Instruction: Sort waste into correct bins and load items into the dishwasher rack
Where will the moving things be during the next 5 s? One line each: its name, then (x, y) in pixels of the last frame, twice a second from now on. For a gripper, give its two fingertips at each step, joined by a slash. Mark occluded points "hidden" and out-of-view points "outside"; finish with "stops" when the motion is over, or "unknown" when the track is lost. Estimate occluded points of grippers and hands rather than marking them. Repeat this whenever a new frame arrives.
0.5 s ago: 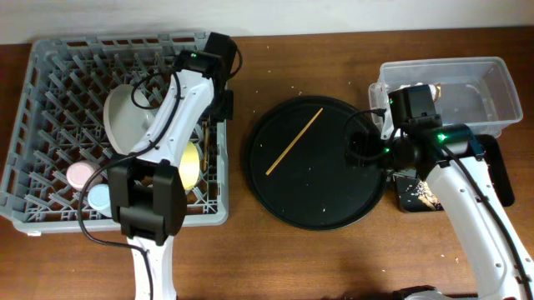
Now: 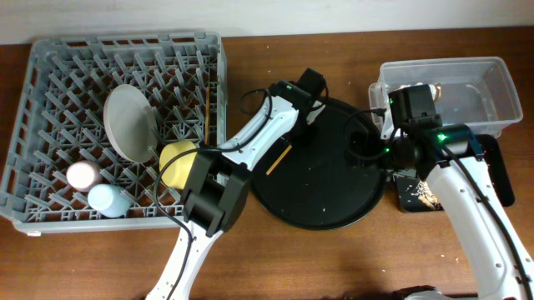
wooden chopstick: (295, 141) (260, 136) (226, 130) (213, 128) stops
robot's left gripper: (296, 135)/(304, 140) (258, 98)/(258, 98) (209, 92)/(221, 94) (158, 91)/(203, 94) (144, 91)/(202, 94) (144, 92)/(202, 95) (145, 92)/(202, 95) (143, 91)/(201, 93) (107, 113)/(165, 114) (124, 186)/(172, 185) (130, 191)/(176, 190)
robot's right gripper: (348, 154)/(388, 162) (348, 154)/(388, 163) (348, 154)/(388, 163) (358, 143)/(404, 139) (383, 154)/(435, 147) (404, 165)/(453, 171) (387, 173)/(431, 177) (384, 178)/(426, 182) stops

